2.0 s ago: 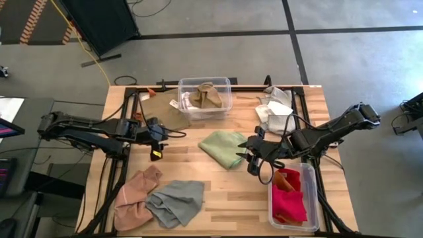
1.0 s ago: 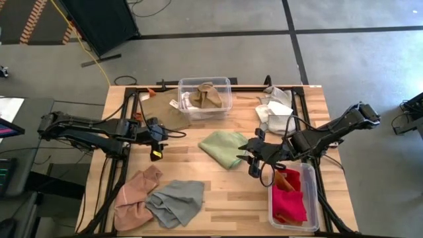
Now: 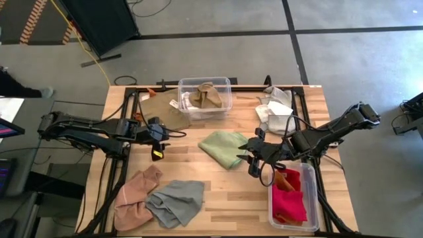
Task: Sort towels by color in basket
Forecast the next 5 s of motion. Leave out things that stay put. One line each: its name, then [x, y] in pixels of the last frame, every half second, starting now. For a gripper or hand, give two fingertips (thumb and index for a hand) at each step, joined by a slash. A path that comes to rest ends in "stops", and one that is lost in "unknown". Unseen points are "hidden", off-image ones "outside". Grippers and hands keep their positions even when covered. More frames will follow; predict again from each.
human hand: outside [19, 36]/[18, 42] [17, 28]/[14, 34] [13, 8]/[10, 12] [26, 14]/[25, 21] [23, 65]/[24, 71] [86, 63]/[85, 69] [165, 48]/[162, 54] [226, 37]/[223, 43] [283, 27]/[279, 32] [327, 28]/[320, 35]
robot's left gripper: [169, 136]/[170, 143] [169, 136]/[170, 143] [169, 136]/[170, 143] [166, 150]/[165, 158] [166, 152]/[165, 160] [169, 150]/[168, 158] stops
robot's right gripper: [237, 156]/[238, 149] [237, 156]/[238, 149] [237, 156]/[238, 149] [237, 158]/[239, 150] [237, 157]/[239, 149] [237, 157]/[239, 149] [236, 158]/[238, 150] [236, 158]/[238, 150] [237, 159]/[238, 152] [237, 164]/[238, 156] [236, 167]/[237, 159]

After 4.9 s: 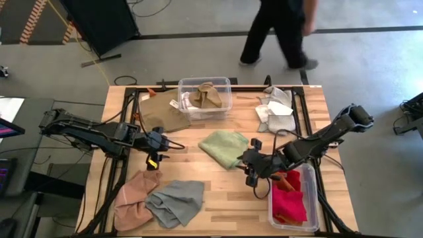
human hand: [313, 28]/[307, 35] [380, 28]/[372, 34] [413, 23]/[404, 25] outside outside outside outside outside outside outside outside
robot's left gripper: [170, 149]/[169, 156] [171, 149]/[170, 156] [171, 149]/[170, 156] [171, 149]/[170, 156] [172, 149]/[171, 157] [170, 167]/[167, 174] [170, 178]/[166, 185] [169, 180]/[166, 188] [173, 186]/[169, 194] [175, 190]/[170, 200] [178, 193]/[173, 204]

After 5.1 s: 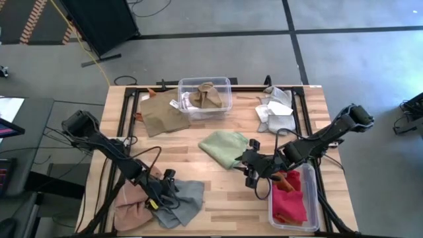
gray towel: [176, 202] [181, 200] [185, 198] [191, 189] [189, 189] [188, 189] [188, 187] [193, 184] [209, 188] [226, 190] [242, 180]
robot's left gripper: [179, 192]/[174, 203] [180, 194]/[179, 196] [193, 187]/[193, 187] [211, 178]/[210, 178] [210, 178]/[210, 178] [212, 179]/[212, 179] [211, 178]/[211, 179] [199, 174]/[197, 177] [186, 168]/[183, 174] [183, 167]/[180, 173] [182, 166]/[180, 173]
robot's right gripper: [234, 168]/[235, 161] [236, 176]/[237, 167] [238, 182]/[238, 173] [227, 183]/[227, 172] [207, 181]/[207, 169] [198, 180]/[198, 168] [196, 174]/[196, 170] [200, 166]/[200, 165] [227, 189]/[227, 188] [235, 185]/[235, 184] [246, 174]/[246, 173]

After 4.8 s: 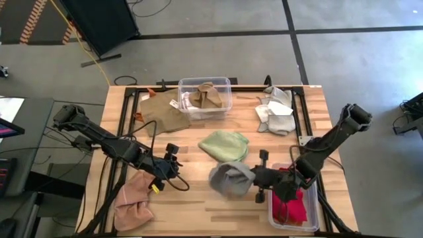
gray towel: [231, 178] [259, 181] [289, 185] [308, 189] [314, 201] [298, 188] [275, 160] [260, 142] [252, 135] [254, 144] [256, 153]
robot's right gripper: [240, 173]/[240, 172] [261, 177]/[261, 175] [301, 180]/[301, 179] [322, 179]/[321, 177] [325, 194]/[324, 192] [304, 188]/[304, 187] [275, 145]/[275, 144] [256, 127]/[256, 125] [262, 132]/[263, 131] [285, 151]/[285, 150] [272, 147]/[272, 145]

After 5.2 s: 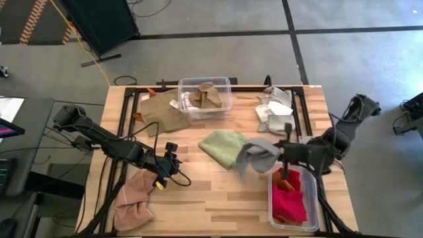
gray towel: [257, 156] [245, 148] [262, 150] [286, 167] [288, 174] [283, 181] [281, 183] [279, 185] stops
robot's left gripper: [182, 164]/[180, 170] [183, 164]/[181, 170] [183, 164]/[181, 170] [184, 164]/[183, 170] [185, 161]/[184, 168] [189, 159]/[188, 166] [191, 159]/[189, 166] [190, 159]/[189, 166] [190, 162]/[189, 168] [206, 168]/[205, 175] [241, 169]/[239, 178]
robot's right gripper: [260, 149]/[260, 147] [244, 132]/[245, 130] [266, 145]/[266, 144] [295, 158]/[295, 156] [306, 176]/[306, 175] [295, 198]/[295, 197] [285, 203]/[286, 202] [283, 206]/[283, 204] [286, 208]/[289, 198] [280, 202]/[282, 192] [272, 193]/[274, 183]

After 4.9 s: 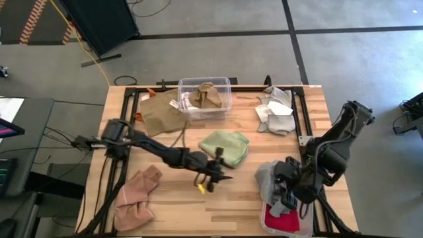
gray towel: [276, 186] [277, 186] [279, 185] [279, 185] [280, 187] [280, 188] [280, 189] [281, 190] [280, 189] [284, 188] [293, 201]
robot's left gripper: [235, 170]/[233, 178] [257, 173]/[252, 184] [264, 168]/[262, 177] [265, 167]/[262, 178] [263, 176]/[263, 177] [263, 172]/[263, 172] [262, 175]/[262, 175] [263, 180]/[263, 180] [263, 180]/[262, 181] [261, 175]/[256, 184] [235, 170]/[230, 179]
robot's right gripper: [273, 194]/[275, 184] [270, 191]/[271, 180] [268, 189]/[270, 178] [268, 188]/[269, 177] [267, 187]/[269, 176] [268, 189]/[270, 177] [265, 181]/[267, 171] [264, 179]/[267, 170] [267, 177]/[267, 177] [274, 179]/[274, 179] [290, 202]/[290, 202]

